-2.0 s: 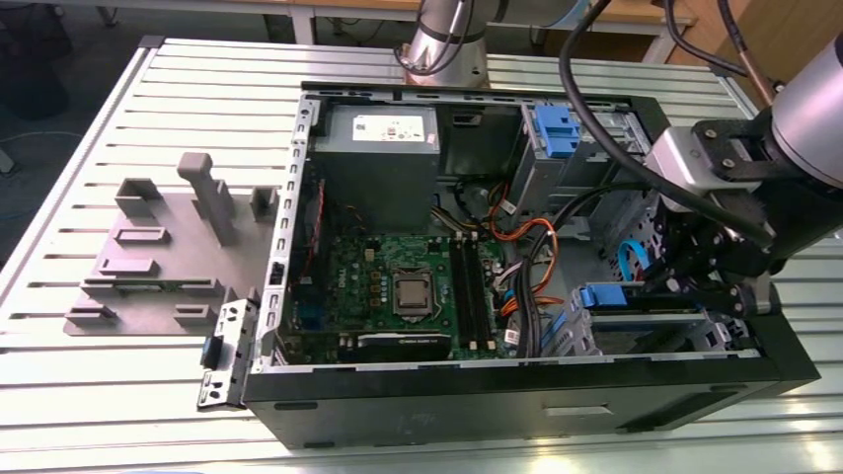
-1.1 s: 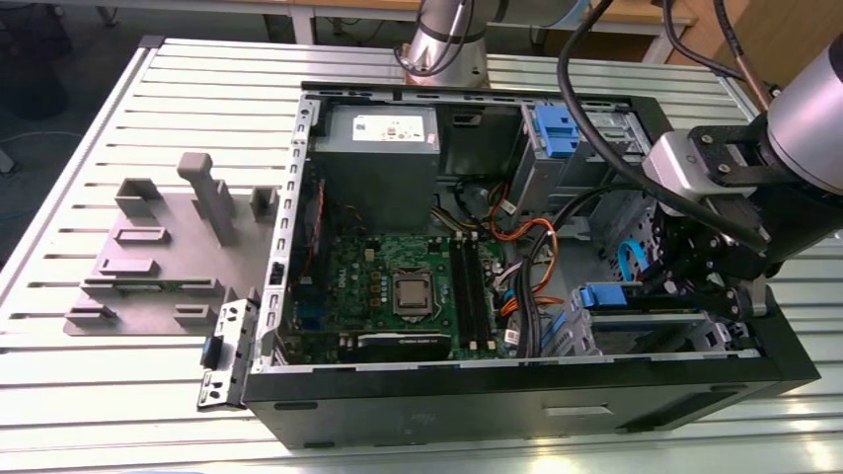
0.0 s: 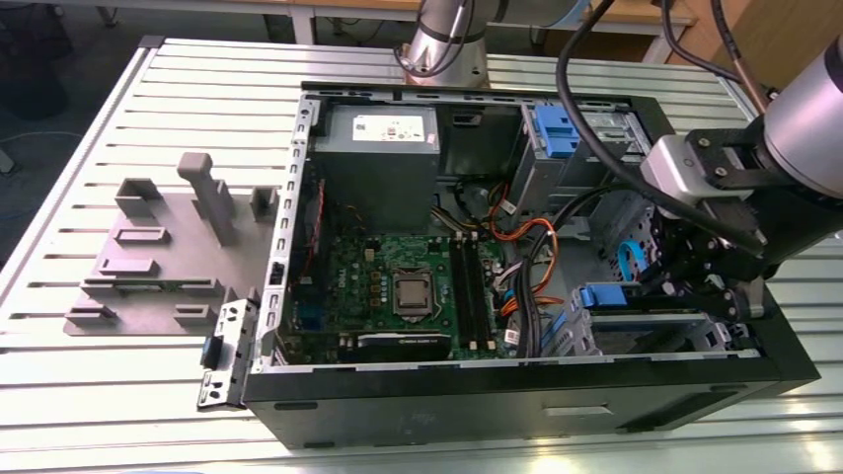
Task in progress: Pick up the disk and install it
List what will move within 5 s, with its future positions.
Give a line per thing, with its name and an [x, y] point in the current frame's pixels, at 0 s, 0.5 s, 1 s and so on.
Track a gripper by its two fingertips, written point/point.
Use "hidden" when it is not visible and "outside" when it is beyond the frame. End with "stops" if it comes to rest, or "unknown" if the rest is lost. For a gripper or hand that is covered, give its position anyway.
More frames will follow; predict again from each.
gripper: [661, 285]/[664, 291] [661, 285]/[664, 292] [660, 285]/[664, 292] [660, 281]/[666, 295] [663, 277]/[670, 291] [669, 270]/[675, 285] [670, 268]/[677, 283] [675, 268]/[682, 283] stops

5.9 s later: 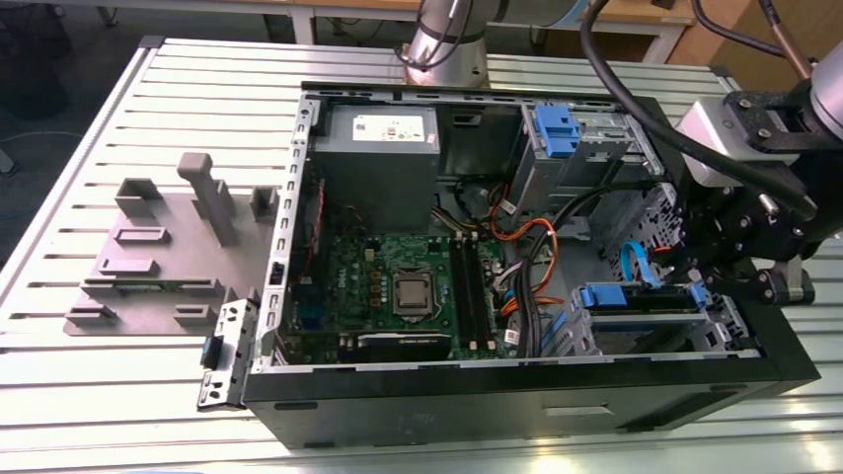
gripper: [682, 264]/[689, 278] [686, 259]/[692, 274] [684, 256]/[690, 271] [683, 251]/[689, 265] [690, 247]/[697, 261] [701, 245]/[708, 259] [712, 244]/[719, 258] [719, 244]/[726, 257] [717, 247]/[724, 260] [714, 250]/[721, 263] [711, 251]/[718, 264]

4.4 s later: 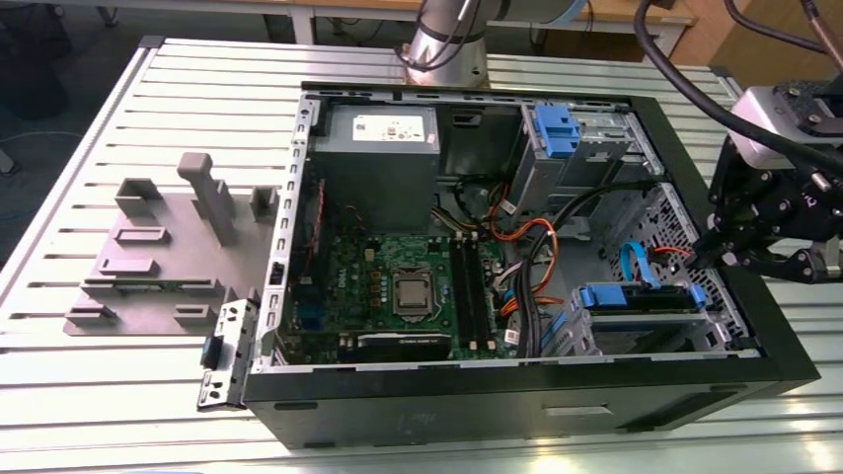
black power connector with orange wires: [688, 261] [685, 261] [683, 261] [679, 261] [671, 261] [667, 262] stops
gripper: [715, 249]/[722, 263] [712, 251]/[719, 264] [707, 251]/[714, 265] [704, 252]/[710, 265] [693, 253]/[699, 267] [685, 255]/[691, 269] [685, 255]/[691, 269] [685, 256]/[691, 268] [686, 259]/[689, 265] [686, 259]/[690, 265] [691, 268]/[694, 274]

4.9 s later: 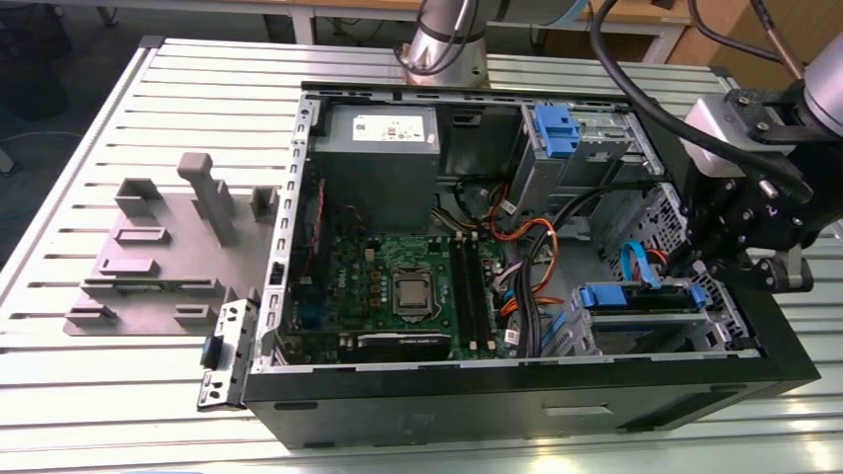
gripper: [690, 265]/[693, 272] [695, 277]/[699, 284] [695, 278]/[698, 284] [693, 279]/[697, 286] [692, 281]/[696, 287] [690, 279]/[693, 285] [689, 280]/[692, 287] [686, 281]/[690, 287] stops

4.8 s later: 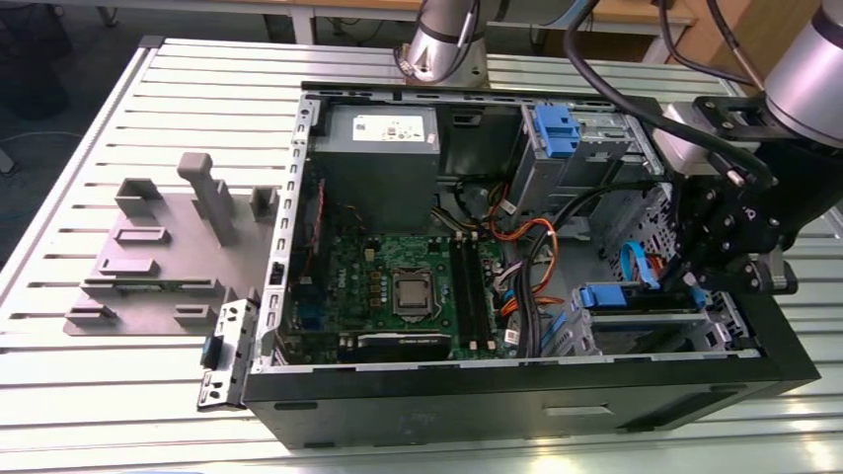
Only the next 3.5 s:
gripper: [682, 283]/[686, 289] [681, 284]/[684, 290] [681, 285]/[684, 291] [680, 284]/[684, 291] [679, 281]/[686, 294] [683, 277]/[690, 290] [690, 269]/[697, 283] [697, 261]/[705, 275]

